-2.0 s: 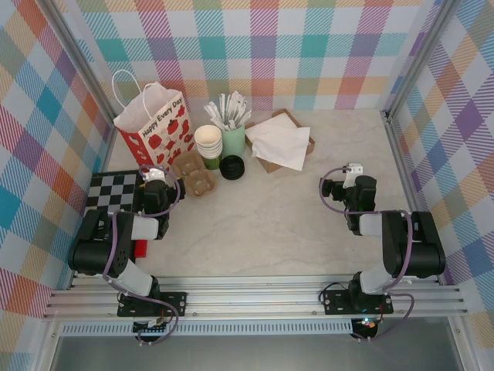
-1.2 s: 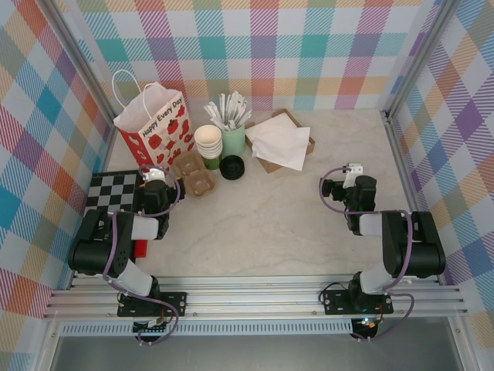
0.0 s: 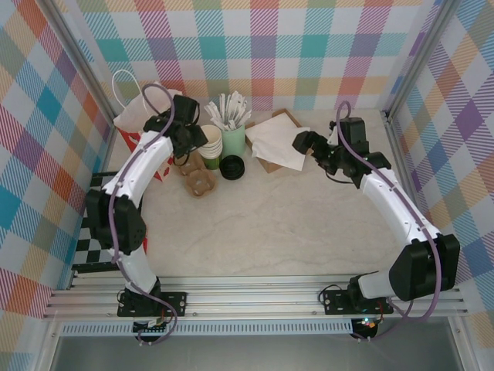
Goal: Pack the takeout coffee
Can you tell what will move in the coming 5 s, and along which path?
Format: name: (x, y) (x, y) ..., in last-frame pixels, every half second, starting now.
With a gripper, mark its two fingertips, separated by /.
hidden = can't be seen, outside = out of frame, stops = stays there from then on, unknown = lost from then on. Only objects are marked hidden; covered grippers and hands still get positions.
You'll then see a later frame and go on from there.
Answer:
green paper cup: (208, 141) (208, 142) (208, 140) (203, 126) (199, 123) (209, 170) (219, 216) (221, 218) (233, 217) (247, 206) (257, 199)
black cup lid: (232, 166) (232, 166) (232, 166) (232, 166) (232, 166) (232, 166) (232, 166) (232, 166) (248, 162) (277, 165) (288, 169)
robot's left gripper: (185, 149)/(200, 141) (195, 143)/(199, 141) (196, 139)/(196, 139) (194, 128)/(194, 128) (178, 124)/(178, 124) (202, 208)/(202, 208) (205, 213)/(205, 213) (206, 213)/(206, 213) (214, 215)/(214, 215) (234, 199)/(234, 199) (243, 191)/(243, 191)
robot's right gripper: (296, 143)/(316, 158) (297, 149)/(319, 162) (298, 150)/(320, 163) (284, 158)/(306, 168) (263, 160)/(285, 168) (238, 162)/(253, 164) (238, 164)/(246, 163) (241, 164)/(244, 163) (252, 159)/(254, 158) (292, 164)/(295, 164) (301, 168)/(304, 168)

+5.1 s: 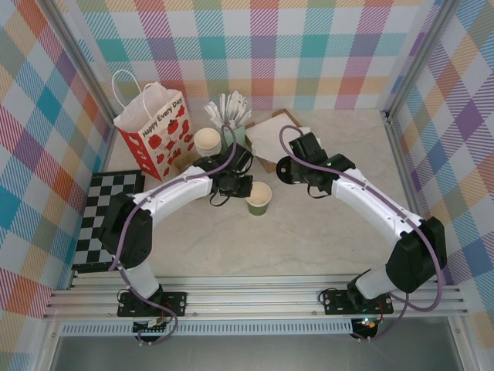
black cup lid: (289, 170) (289, 169) (284, 168) (279, 167) (279, 170) (284, 162) (284, 161) (281, 156) (266, 154) (250, 164) (246, 170)
robot's left gripper: (245, 191)/(246, 191) (241, 178)/(258, 179) (258, 168)/(273, 169) (266, 171)/(274, 171) (270, 170)/(270, 170) (275, 164)/(276, 164) (275, 163)/(276, 163) (255, 164)/(271, 168) (218, 153)/(238, 153) (225, 164)/(237, 166) (230, 167)/(235, 168)
robot's right gripper: (302, 169)/(305, 169) (300, 169)/(303, 168) (294, 166)/(297, 166) (290, 166)/(293, 166) (280, 160)/(296, 161) (284, 167)/(296, 168) (287, 163)/(292, 163) (290, 156)/(293, 155) (261, 152)/(262, 147) (248, 164)/(248, 162) (241, 171)/(241, 169)

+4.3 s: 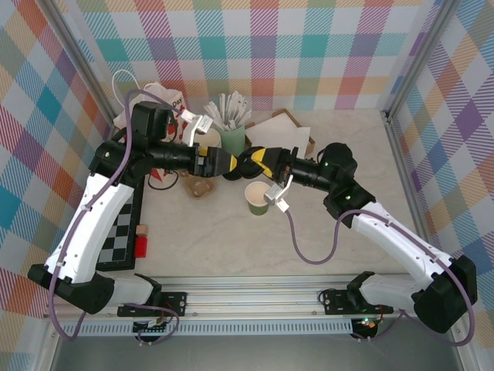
black cup lid: (252, 162) (248, 168) (244, 173) (241, 175) (239, 172) (243, 177) (254, 191) (257, 192) stops
robot's left gripper: (221, 160)/(235, 163) (229, 166)/(236, 167) (231, 168)/(236, 170) (232, 173)/(233, 174) (230, 167)/(230, 167) (233, 176)/(233, 176) (245, 190)/(245, 190) (248, 191)/(248, 191) (250, 190)/(250, 190) stops
robot's right gripper: (253, 160)/(253, 157) (242, 170)/(242, 169) (241, 171)/(240, 169) (240, 172)/(239, 170) (248, 184)/(245, 152) (273, 171)/(296, 173) (271, 190)/(285, 198) (269, 192)/(279, 198) (271, 195)/(278, 200) (271, 196)/(277, 200) (274, 197)/(279, 200)

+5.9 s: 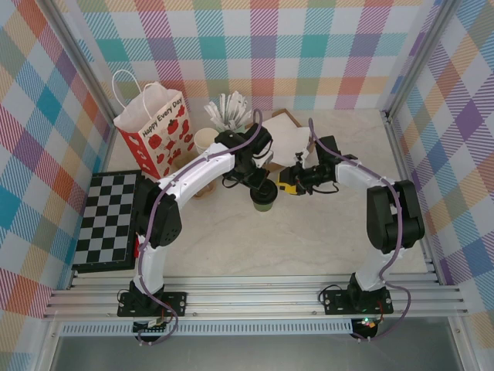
green paper cup: (263, 196) (263, 196) (262, 196) (263, 197) (260, 196) (253, 195) (249, 194) (248, 193) (250, 192) (255, 191) (258, 192)
black cup lid: (264, 192) (263, 191) (262, 192) (263, 192) (259, 191) (252, 189) (249, 188) (248, 188) (250, 187) (256, 186) (258, 186)
robot's left gripper: (256, 186)/(256, 186) (256, 186)/(256, 186) (255, 186)/(255, 186) (256, 187)/(256, 187) (253, 186)/(253, 186) (243, 189)/(243, 189) (239, 191)/(239, 191) (240, 192)/(240, 192) (240, 190)/(240, 190) (247, 185)/(247, 185) (250, 185)/(250, 185)
robot's right gripper: (276, 183)/(281, 188) (275, 184)/(279, 188) (272, 180)/(277, 184) (265, 180)/(270, 185) (267, 175)/(276, 182) (279, 185)/(294, 202) (259, 196)/(273, 208) (255, 197)/(268, 209) (255, 196)/(269, 209) (261, 180)/(275, 195) (263, 179)/(275, 193)

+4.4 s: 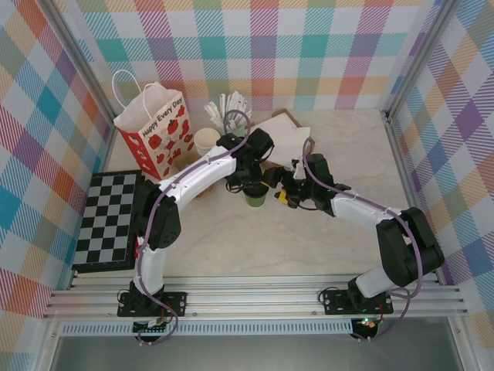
green paper cup: (255, 191) (257, 192) (260, 192) (259, 192) (250, 192) (250, 192) (251, 192) (251, 192) (266, 190) (285, 178) (307, 160)
black cup lid: (255, 185) (258, 186) (260, 186) (261, 186) (250, 186) (250, 186) (250, 186) (251, 186) (265, 184) (286, 172) (308, 153)
robot's left gripper: (247, 185)/(247, 185) (249, 184)/(249, 184) (251, 185)/(251, 185) (249, 183)/(252, 183) (242, 174)/(248, 173) (204, 181)/(229, 168) (202, 204)/(226, 190) (207, 208)/(230, 195) (207, 206)/(231, 193) (204, 202)/(228, 189) (198, 192)/(223, 179)
robot's right gripper: (260, 180)/(274, 195) (263, 178)/(276, 193) (262, 185)/(273, 198) (262, 185)/(274, 198) (262, 185)/(276, 197) (253, 184)/(272, 190) (246, 186)/(268, 184) (241, 189)/(263, 187) (248, 188)/(266, 186) (302, 170)/(318, 175) (323, 142)/(338, 151)

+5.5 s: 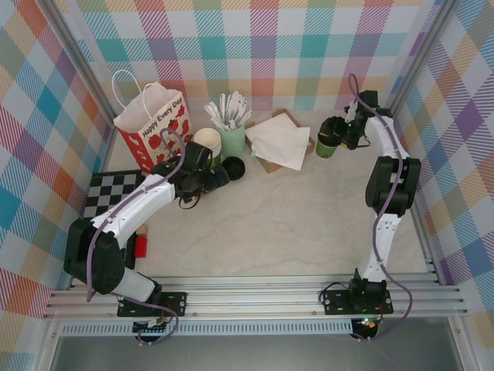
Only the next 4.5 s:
stack of paper cups: (208, 148) (208, 148) (208, 148) (208, 148) (208, 148) (208, 148) (208, 148) (220, 156) (218, 186) (231, 187)
stack of black lids: (232, 169) (232, 169) (232, 169) (232, 169) (232, 169) (232, 169) (232, 169) (237, 170) (244, 169) (245, 166)
brown pulp cup carrier: (194, 174) (194, 174) (194, 174) (194, 174) (194, 175) (192, 172) (215, 191) (255, 203) (269, 197) (276, 200)
red and white paper bag: (156, 131) (156, 131) (156, 131) (156, 131) (156, 131) (154, 130) (154, 130) (156, 152) (163, 186) (184, 186)
robot's left gripper: (197, 192)/(222, 180) (192, 188)/(217, 175) (134, 158)/(157, 136) (121, 144)/(135, 123) (118, 144)/(135, 120) (114, 145)/(131, 121) (122, 141)/(129, 132) (126, 151)/(126, 151) (129, 188)/(129, 188) (152, 186)/(152, 186)
robot's right gripper: (322, 133)/(338, 143) (320, 131)/(340, 143) (342, 119)/(367, 131) (273, 170)/(297, 171) (213, 195)/(232, 198) (204, 185)/(214, 187) (236, 197)/(238, 197) (287, 198)/(289, 198) (293, 190)/(294, 189) (296, 191)/(298, 189)

